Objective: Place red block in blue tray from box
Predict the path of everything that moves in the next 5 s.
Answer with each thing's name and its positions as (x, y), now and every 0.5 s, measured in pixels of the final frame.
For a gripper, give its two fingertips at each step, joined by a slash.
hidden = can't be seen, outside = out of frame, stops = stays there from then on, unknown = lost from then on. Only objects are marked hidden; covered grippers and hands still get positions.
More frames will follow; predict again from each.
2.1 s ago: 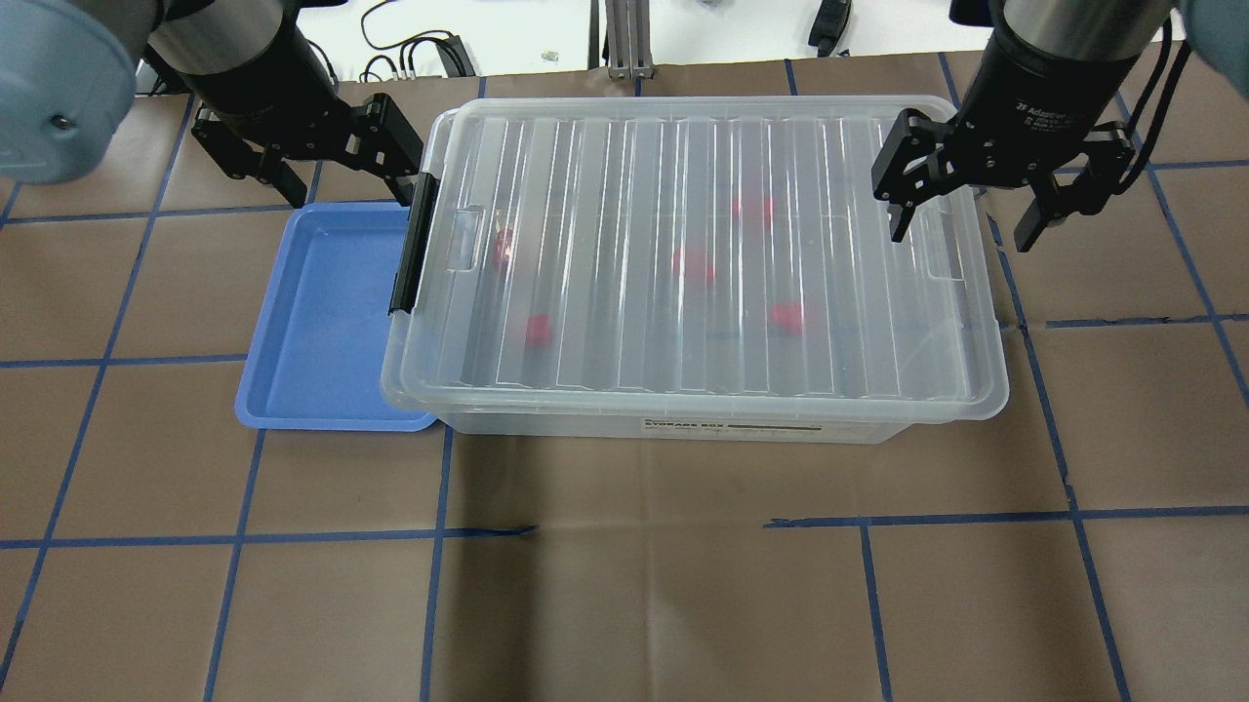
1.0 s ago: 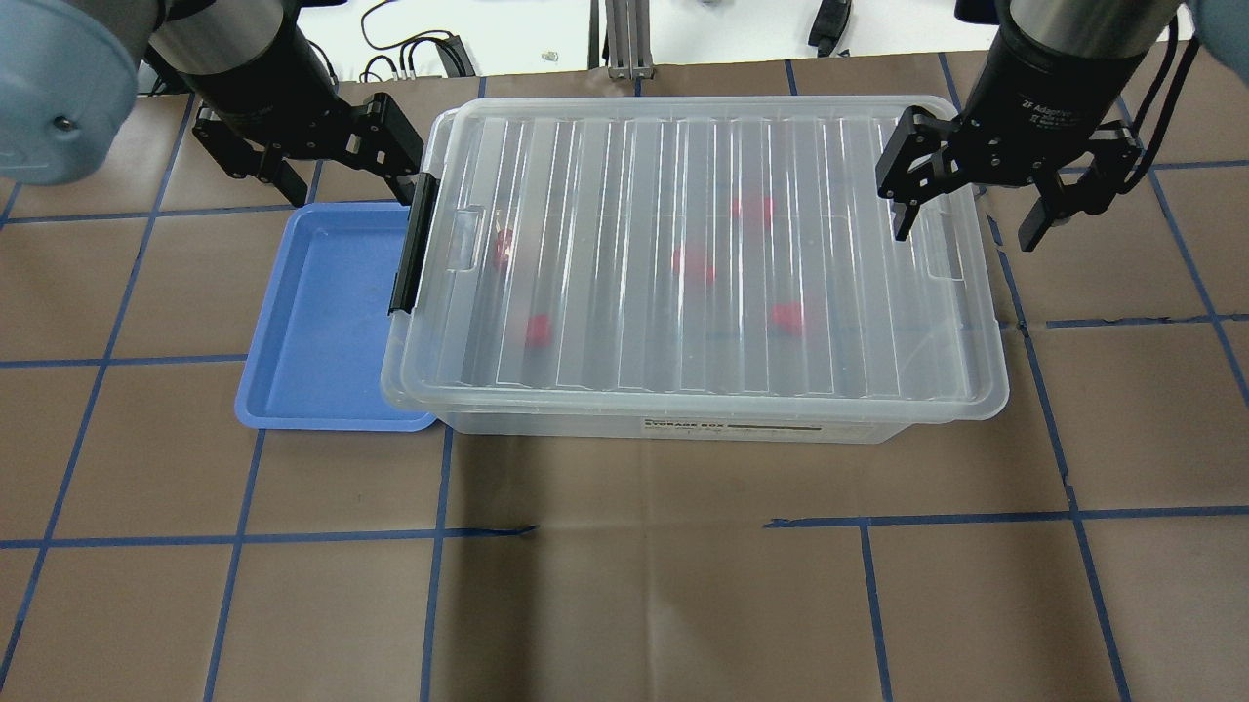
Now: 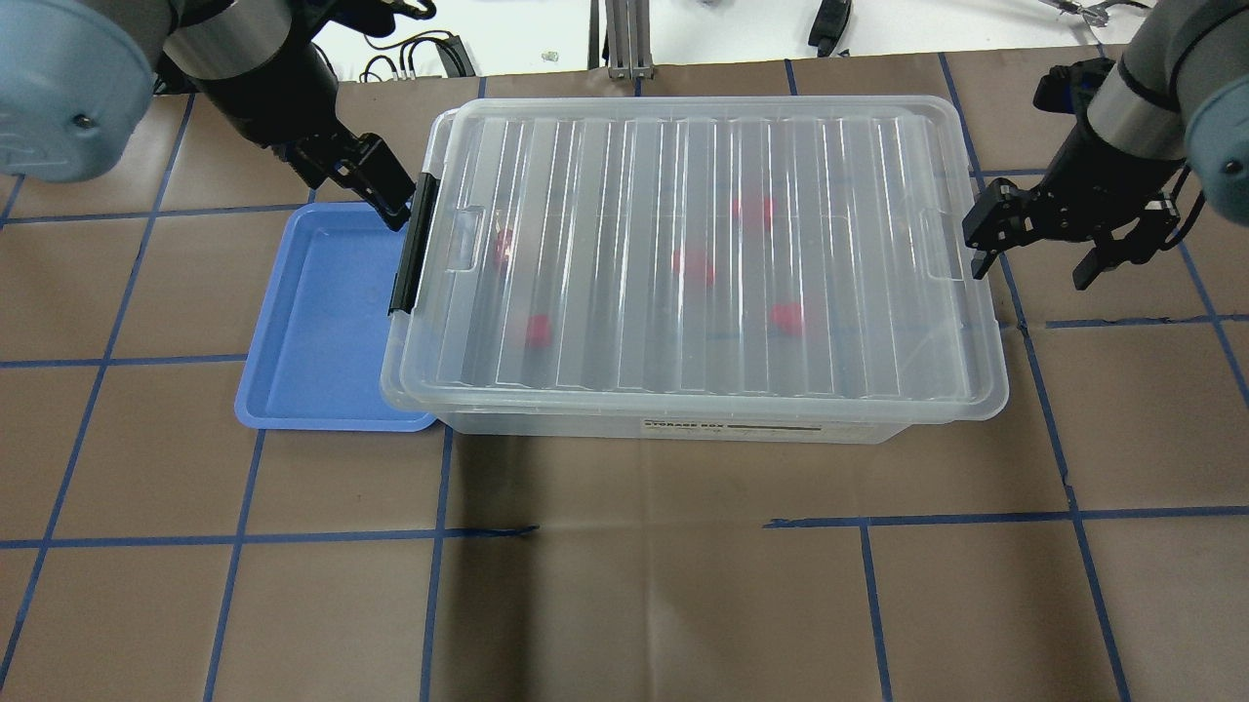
clear plastic box lid: (705, 252) (715, 251) (748, 251) (782, 250) (821, 250) (863, 252) (896, 253) stops
red block: (531, 331) (531, 331) (531, 331) (531, 331) (531, 331) (531, 331) (531, 331) (531, 330) (532, 322) (499, 286) (455, 243)
robot's left gripper: (326, 183)/(399, 222) (349, 177)/(381, 245) (364, 174)/(374, 248) (410, 182)/(415, 253) (466, 203)/(462, 272) (488, 231)/(483, 295) (505, 257)/(500, 315) (521, 283)/(516, 337) (528, 298)/(525, 335) (526, 298)/(524, 319) (470, 237)/(469, 261)
robot's right gripper: (978, 272)/(1073, 282) (971, 302)/(1060, 308) (996, 299)/(1085, 300) (1049, 295)/(1138, 292) (1093, 302)/(1182, 296) (1142, 306)/(1232, 297) (1180, 310)/outside (1211, 285)/outside (1195, 202)/outside (1010, 177)/(1130, 178) (880, 206)/(992, 213)

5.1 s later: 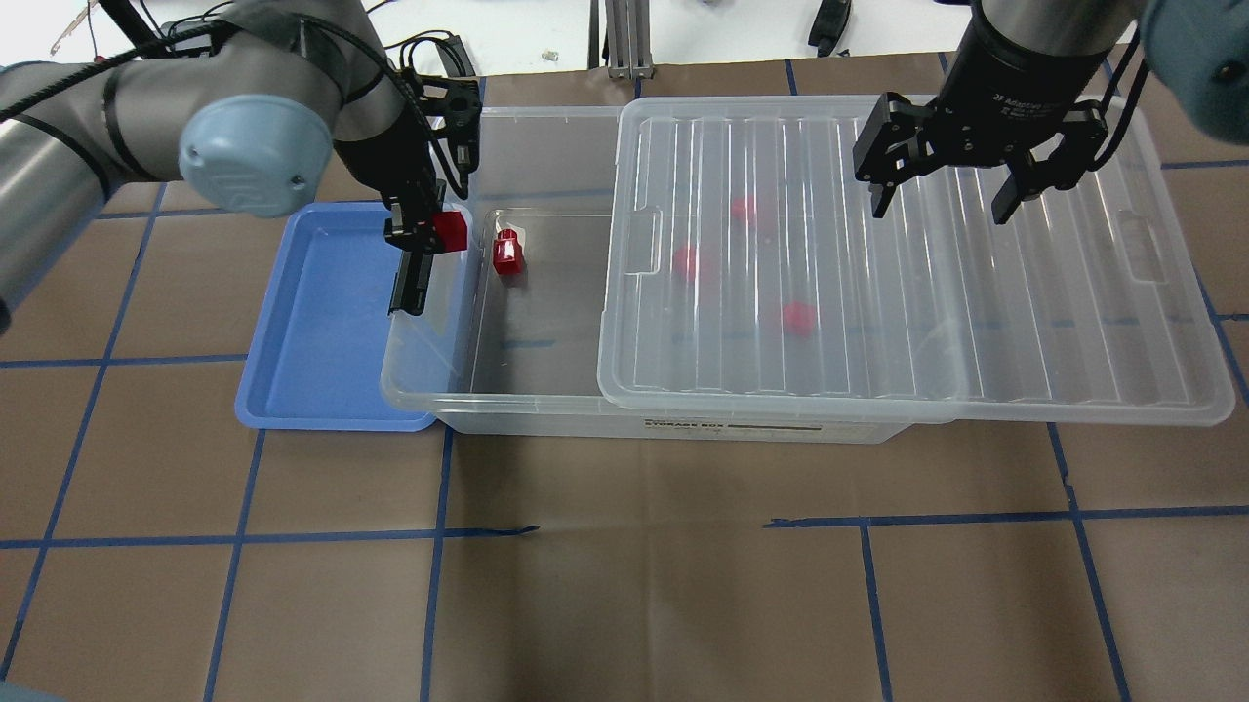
clear plastic box lid: (906, 253) (906, 253) (906, 253) (900, 253) (879, 253) (858, 253) (830, 253) (765, 252) (715, 252) (705, 252) (705, 252)
red block: (443, 230) (393, 255) (343, 279) (358, 310) (360, 316) (363, 322) stops
robot's left gripper: (438, 228)/(438, 252) (345, 235)/(341, 259) (338, 271)/(333, 294) (358, 303)/(353, 324) (360, 292)/(349, 330) (326, 244)/(315, 305) (295, 208)/(293, 277) (290, 207)/(325, 269) (310, 195)/(391, 229) (308, 206)/(404, 210) (303, 203)/(400, 205)
robot's right gripper: (880, 210)/(991, 217) (900, 208)/(1011, 214) (1040, 198)/(1151, 198) (1220, 229)/outside (1228, 291)/outside (1175, 311)/outside (1126, 319)/(1210, 325) (1064, 316)/(1146, 321) (1009, 313)/(1091, 319) (1024, 280)/(1112, 284) (1005, 220)/(1108, 225)

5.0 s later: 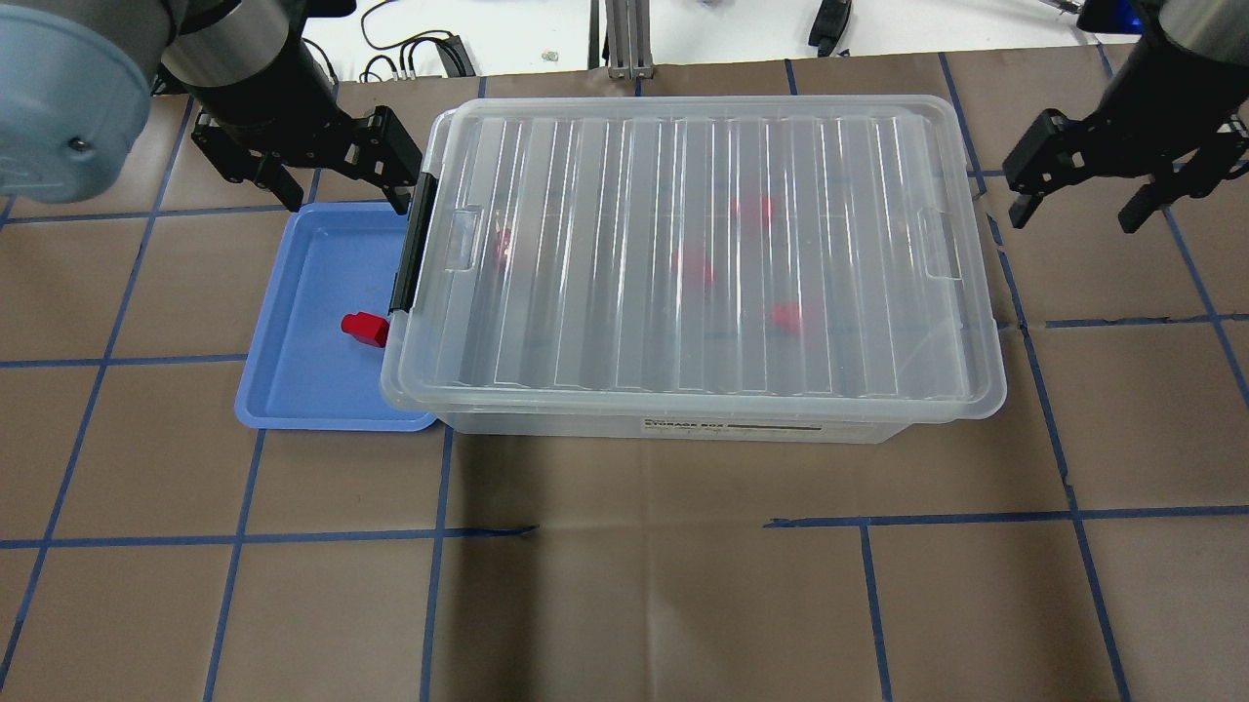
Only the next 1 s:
robot's right gripper: (1012, 222)/(1115, 226) (881, 226)/(990, 233) (886, 225)/(996, 234)

